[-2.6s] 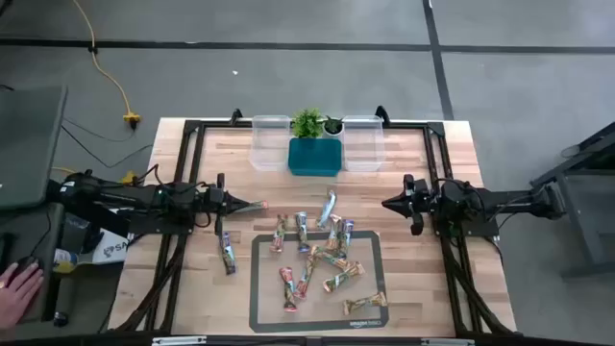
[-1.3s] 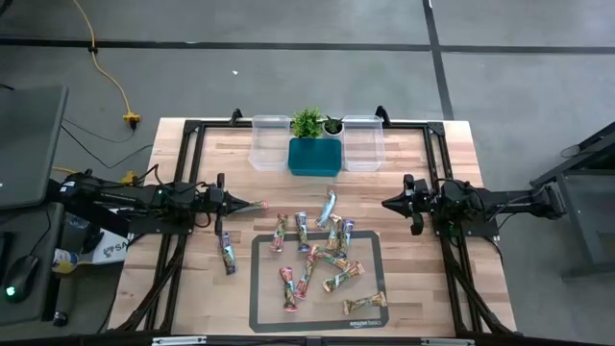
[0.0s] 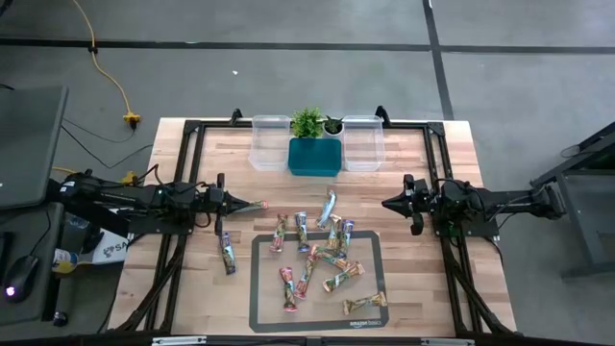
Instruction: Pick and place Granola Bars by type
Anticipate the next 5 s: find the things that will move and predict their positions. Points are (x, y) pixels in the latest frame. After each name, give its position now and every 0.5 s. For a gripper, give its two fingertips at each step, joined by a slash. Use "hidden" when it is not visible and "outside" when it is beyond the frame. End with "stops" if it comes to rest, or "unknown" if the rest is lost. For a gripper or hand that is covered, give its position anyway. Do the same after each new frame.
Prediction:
robot's right gripper: (382, 205)/(382, 205) (382, 205)/(382, 204) (400, 200)/(400, 199) (404, 174)/(404, 170) (356, 189)/(357, 185) (337, 214)/(335, 210) (329, 212)/(326, 207) (337, 208)/(329, 197) (336, 210)/(327, 201) stops

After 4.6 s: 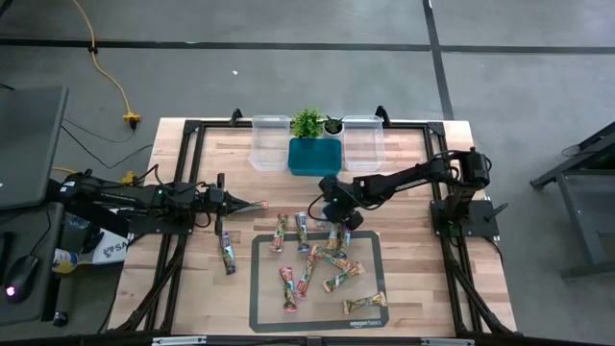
light blue and silver granola bar: (328, 210) (328, 210) (322, 207) (327, 211) (336, 217) (356, 168) (374, 116) (372, 114) (379, 137) hidden (363, 152)
robot's right gripper: (331, 211)/(325, 202) (332, 212)/(329, 205) (328, 211)/(328, 208) (314, 223)/(313, 222) (332, 225)/(332, 224) (369, 187)/(370, 185) (372, 116)/(374, 114) (371, 127)/(373, 127) (371, 143)/(373, 143) (370, 143)/(374, 143) (349, 132)/(353, 130)

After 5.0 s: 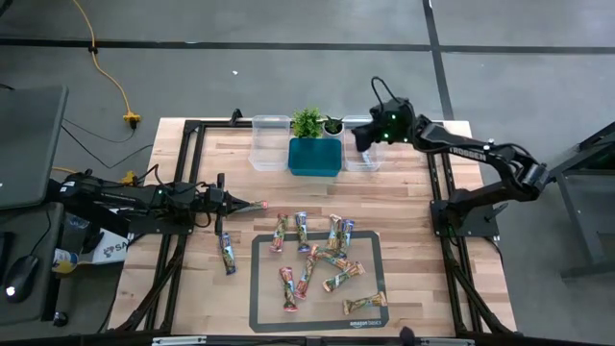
tan granola bar: (365, 303) (365, 303) (365, 303) (365, 303) (365, 303) (365, 303) (365, 303) (365, 303) (365, 303) (363, 303) (348, 303)
robot's right gripper: (349, 132)/(353, 130) (337, 175)/(335, 173) (365, 257)/(363, 253) (386, 288)/(383, 280) (378, 306)/(374, 294) (369, 307)/(365, 292) (373, 311)/(368, 297) (372, 310)/(368, 296) (377, 313)/(372, 301) (375, 309)/(373, 303) (365, 314)/(363, 310)

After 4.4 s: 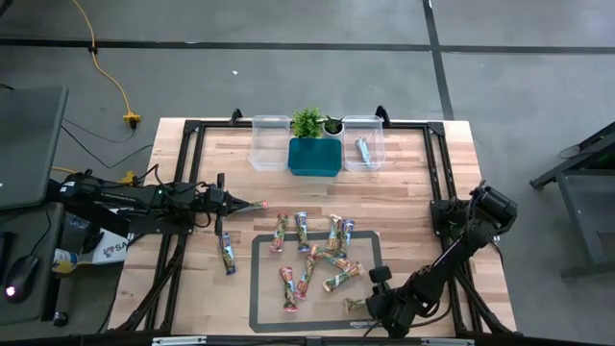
tan granola bar: (366, 303) (351, 303) (330, 295) (291, 245) (293, 162) (322, 111) (361, 87) hidden hidden (365, 137) (362, 142)
robot's right gripper: (376, 310)/(373, 303) (368, 315)/(367, 310) (331, 302)/(331, 297) (290, 253)/(291, 247) (294, 175)/(298, 170) (320, 116)/(325, 114) (374, 100)/(378, 97) (370, 122)/(374, 120) (365, 142)/(368, 142) (364, 146)/(368, 146) (360, 146)/(368, 145)

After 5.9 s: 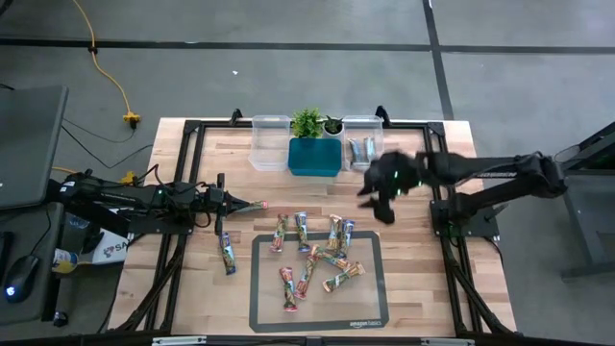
green and orange granola bar: (343, 277) (343, 277) (343, 277) (343, 277) (343, 277) (344, 278) (347, 279) (349, 280) (336, 281) (302, 252) (298, 209)
robot's right gripper: (357, 207)/(357, 198) (362, 256)/(358, 245) (361, 279)/(356, 269) (359, 275)/(354, 265) (357, 277)/(350, 265) (359, 282)/(355, 271) (364, 286)/(363, 278) (366, 285)/(365, 282) (351, 286)/(351, 284) (307, 264)/(307, 262) (294, 223)/(294, 221)

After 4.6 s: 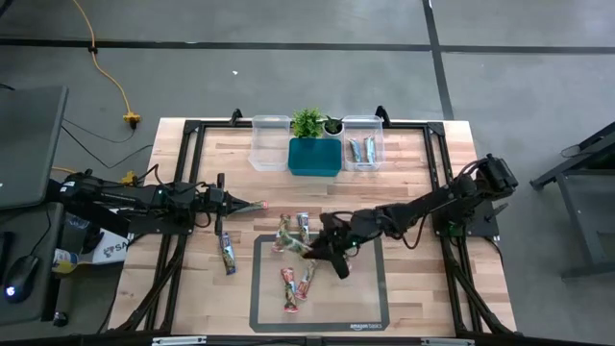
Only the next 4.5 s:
green and orange granola bar: (295, 245) (304, 197) (340, 144) (375, 109) (367, 117) (362, 138) (363, 143) (362, 149) stops
robot's right gripper: (303, 257)/(303, 255) (296, 212)/(296, 210) (347, 151)/(348, 149) (369, 126)/(371, 126) (363, 133)/(365, 134) (359, 151)/(361, 151) (368, 152)/(370, 152) (367, 149)/(372, 150) (359, 135)/(364, 137) (350, 140)/(354, 140)

